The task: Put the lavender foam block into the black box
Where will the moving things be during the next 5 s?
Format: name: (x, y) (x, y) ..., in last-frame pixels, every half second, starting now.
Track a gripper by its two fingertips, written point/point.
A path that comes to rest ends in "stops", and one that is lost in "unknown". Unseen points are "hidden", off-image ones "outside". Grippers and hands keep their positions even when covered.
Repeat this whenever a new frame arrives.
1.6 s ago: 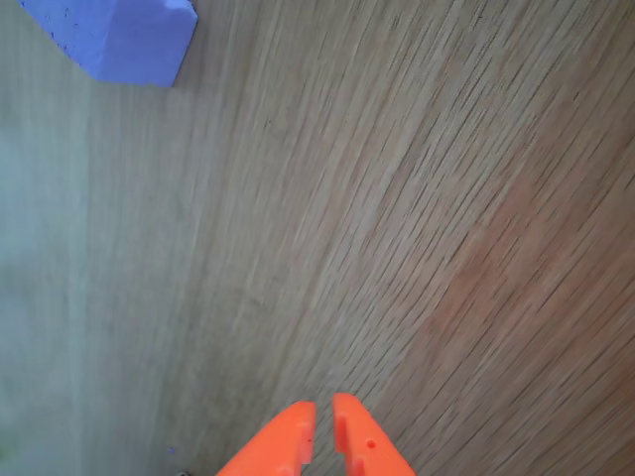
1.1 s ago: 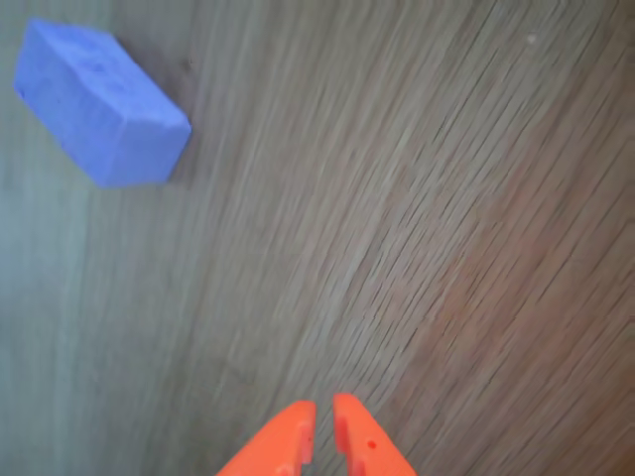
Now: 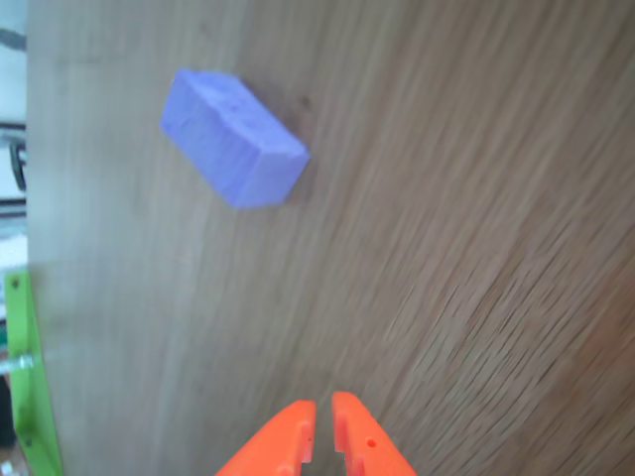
lavender foam block: (233, 138) (228, 164) (223, 189) (218, 215) (190, 221) (236, 240) (238, 235) (239, 231) (241, 226) (269, 139) (269, 130)

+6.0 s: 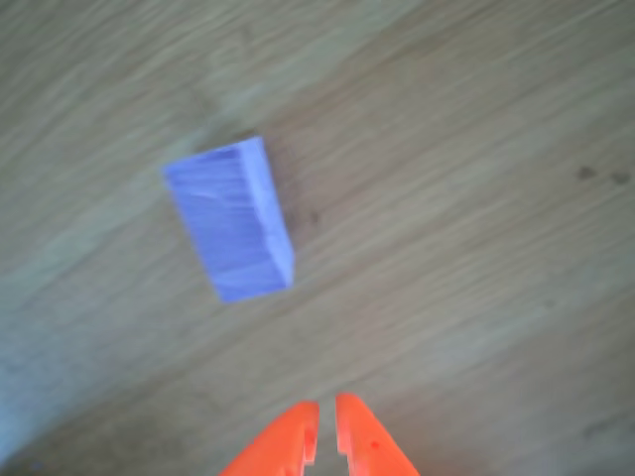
lavender foam block: (231, 218) (246, 244) (261, 269) (272, 294) (265, 317) (258, 340) (257, 391) (262, 384) (267, 361) (273, 337) (275, 351)
orange robot gripper: (312, 402)/(343, 395) (272, 400)/(342, 395) (231, 397)/(340, 396) (188, 397)/(339, 396) (129, 406)/(339, 396) (70, 415)/(339, 395) (55, 418)/(339, 396) (104, 416)/(344, 396) (165, 412)/(350, 396) (226, 409)/(355, 396) (228, 428)/(355, 416)

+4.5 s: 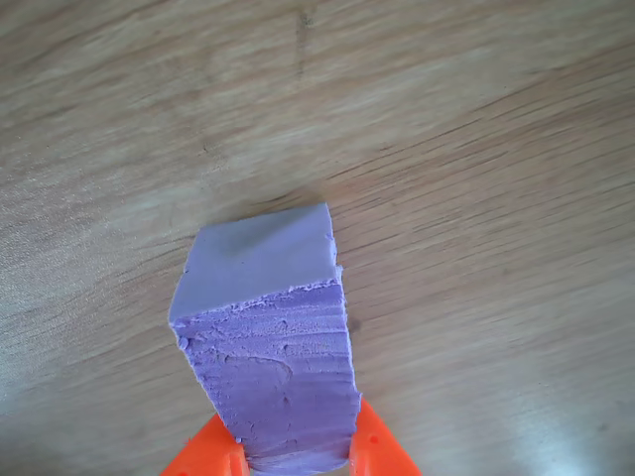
lavender foam block: (273, 337) (275, 351) (274, 346) (273, 341) (261, 328) (199, 281) (138, 234) (101, 206) hidden hidden hidden
orange robot gripper: (226, 409)/(355, 396) (228, 428)/(355, 416) (228, 421)/(355, 410) (228, 414)/(355, 404) (234, 408)/(354, 398) (264, 406)/(349, 397) (294, 404)/(344, 396) (311, 402)/(341, 394) (310, 400)/(341, 391) stops

